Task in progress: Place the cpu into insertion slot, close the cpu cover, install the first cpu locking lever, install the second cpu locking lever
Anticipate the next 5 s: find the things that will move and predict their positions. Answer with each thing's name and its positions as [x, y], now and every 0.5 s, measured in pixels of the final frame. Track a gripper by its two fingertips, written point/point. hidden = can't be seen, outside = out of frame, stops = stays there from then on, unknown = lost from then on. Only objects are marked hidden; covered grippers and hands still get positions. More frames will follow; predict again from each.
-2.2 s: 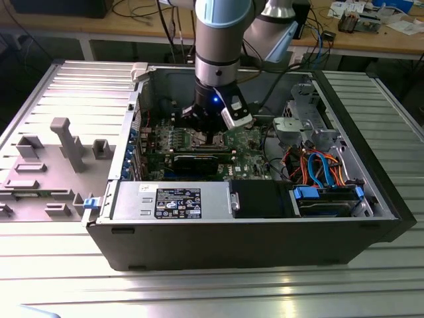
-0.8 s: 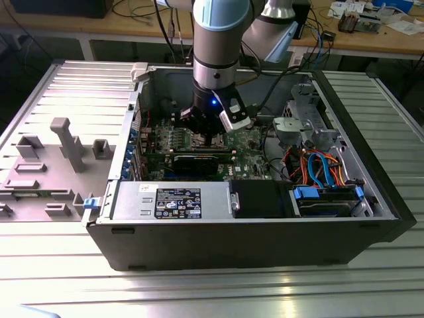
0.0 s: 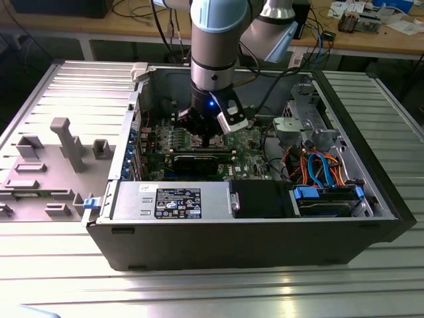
gripper: [206, 144]/[206, 144] [204, 143]/[204, 143] [203, 143]/[203, 143] [203, 143]/[203, 143] [202, 142]/[201, 142] [198, 142]/[198, 142] [198, 144]/[197, 143] stops

